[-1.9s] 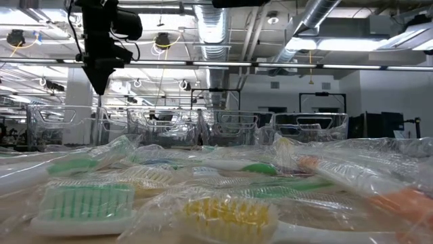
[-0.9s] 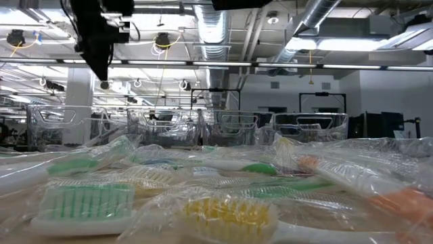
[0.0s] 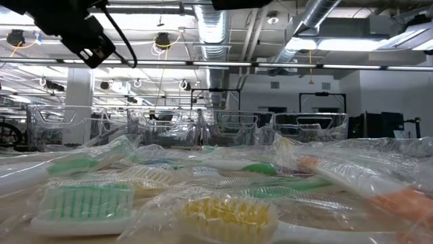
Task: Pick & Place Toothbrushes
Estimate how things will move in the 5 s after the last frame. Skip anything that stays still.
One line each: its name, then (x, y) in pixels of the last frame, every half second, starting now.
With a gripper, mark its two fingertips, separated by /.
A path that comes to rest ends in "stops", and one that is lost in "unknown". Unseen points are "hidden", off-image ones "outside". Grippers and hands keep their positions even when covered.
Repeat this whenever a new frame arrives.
robot's left gripper: (104, 47)/(97, 39) (115, 52)/(110, 45) (118, 62)/(110, 52) (96, 76)/(70, 49) outside (46, 91)/(8, 78) (21, 132)/outside outside outside outside outside
robot's right gripper: (212, 0)/(215, 8) (212, 2)/(215, 10) (212, 2)/(215, 10) (212, 2)/(215, 10) (211, 4)/(215, 11) (215, 10)/(217, 17) (215, 10)/(217, 17) (214, 9)/(215, 18) stops

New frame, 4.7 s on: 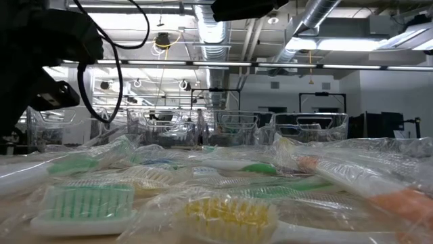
wrapped green and white toothbrush: (30, 155) (30, 155) (30, 155) (30, 155) (46, 136) (73, 101) (149, 45) (174, 75) (173, 114) (162, 133) hidden
robot's left gripper: outside (2, 141)/outside (23, 146)/outside (16, 172)/outside (8, 170)/(6, 170) (64, 107)/(63, 107) (163, 45)/(163, 44) (183, 78)/(184, 77) (177, 116)/(177, 116) (166, 121)/(169, 120) (167, 116)/(171, 114)
robot's right gripper: (213, 11)/(215, 19) (213, 11)/(215, 19) (213, 11)/(215, 20) (213, 11)/(215, 19) (212, 15)/(214, 22) (212, 16)/(214, 23) outside/(209, 4) outside/(210, 6) (211, 3)/(211, 9) (211, 3)/(211, 9) (214, 9)/(214, 15)

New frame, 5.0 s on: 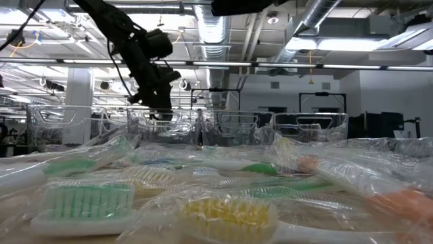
wrapped orange and white toothbrush: hidden hidden hidden hidden hidden hidden hidden (263, 67) (249, 74) (234, 101) hidden
robot's left gripper: (167, 116)/(171, 114) (167, 55)/(169, 50) (137, 19)/(130, 8) (134, 44)/(127, 35) (144, 47)/(139, 38) (152, 88)/(148, 81) (144, 119)/(138, 114) stops
robot's right gripper: (214, 9)/(214, 15) (227, 20)/(227, 36) (236, 104)/(244, 108) (243, 149)/(249, 148) (240, 170)/(245, 167) (238, 175)/(242, 172) (250, 150)/(251, 149) (241, 60)/(241, 59) (236, 80)/(237, 81) (223, 107)/(225, 107) (221, 113)/(225, 113)

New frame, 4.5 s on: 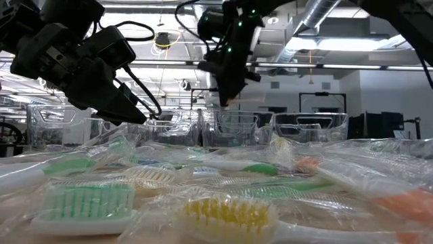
robot's right gripper: (223, 107)/(225, 107) (221, 113)/(225, 113) (230, 98)/(234, 98) (248, 66)/(249, 66) (284, 19)/(281, 23) (254, 5)/(251, 9) (254, 17)/(250, 20) (296, 81)/(291, 80) (337, 62)/(333, 60) (365, 89)/(366, 91) (417, 138)/(420, 141)

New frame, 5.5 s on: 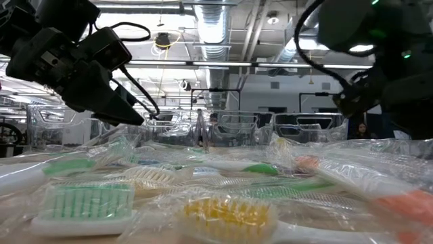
wrapped orange toothbrush with yellow bristles: hidden hidden (313, 67) (290, 89) (252, 124) (229, 146) hidden hidden hidden hidden hidden
robot's right gripper: outside outside (390, 85)/(390, 86) (259, 67)/(260, 68) (231, 105)/(234, 106) (234, 81)/(243, 86) (242, 34)/(247, 45) (241, 80)/(236, 82) (239, 121)/(234, 118) stops

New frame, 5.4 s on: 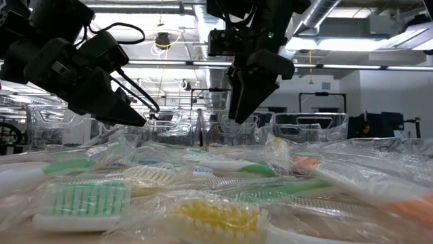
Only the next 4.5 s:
wrapped blue and white toothbrush: hidden hidden hidden hidden hidden (231, 125) (256, 75) (298, 70) (295, 99) (306, 123)
robot's right gripper: (238, 122)/(232, 119) (251, 165)/(238, 158) (248, 174)/(236, 167) (246, 174)/(239, 172) (246, 171)/(245, 171) (269, 122)/(269, 122) (274, 77)/(274, 77) (308, 74)/(309, 74) (304, 103)/(305, 103) (305, 103)/(307, 103)

